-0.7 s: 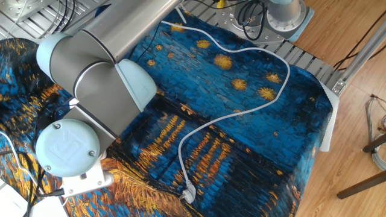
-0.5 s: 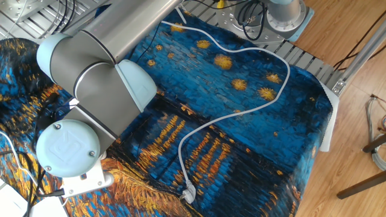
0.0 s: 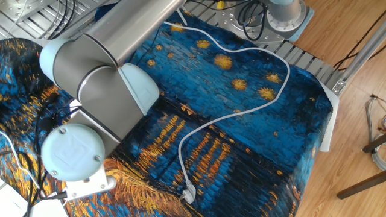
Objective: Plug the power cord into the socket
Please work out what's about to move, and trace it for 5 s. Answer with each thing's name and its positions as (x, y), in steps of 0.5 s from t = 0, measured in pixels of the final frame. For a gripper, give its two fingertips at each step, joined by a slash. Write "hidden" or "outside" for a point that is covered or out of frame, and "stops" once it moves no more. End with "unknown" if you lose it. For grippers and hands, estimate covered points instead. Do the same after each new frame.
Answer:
gripper: (90, 146)/(86, 147) (94, 149)/(90, 150) (97, 156)/(93, 157) (97, 159)/(93, 160) (98, 158)/(94, 159) (98, 158)/(94, 160) (97, 148)/(70, 160) (72, 170)/(60, 172) (65, 165)/(65, 165) (66, 153)/(65, 152) (68, 146)/(68, 145)

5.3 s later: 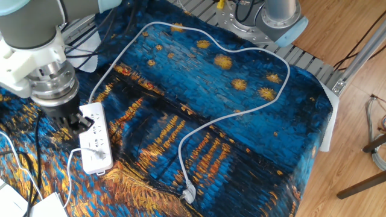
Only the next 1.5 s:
gripper: (75, 137)/(75, 137) (79, 121)/(79, 121) (80, 124)/(79, 124) (81, 120)/(81, 120)

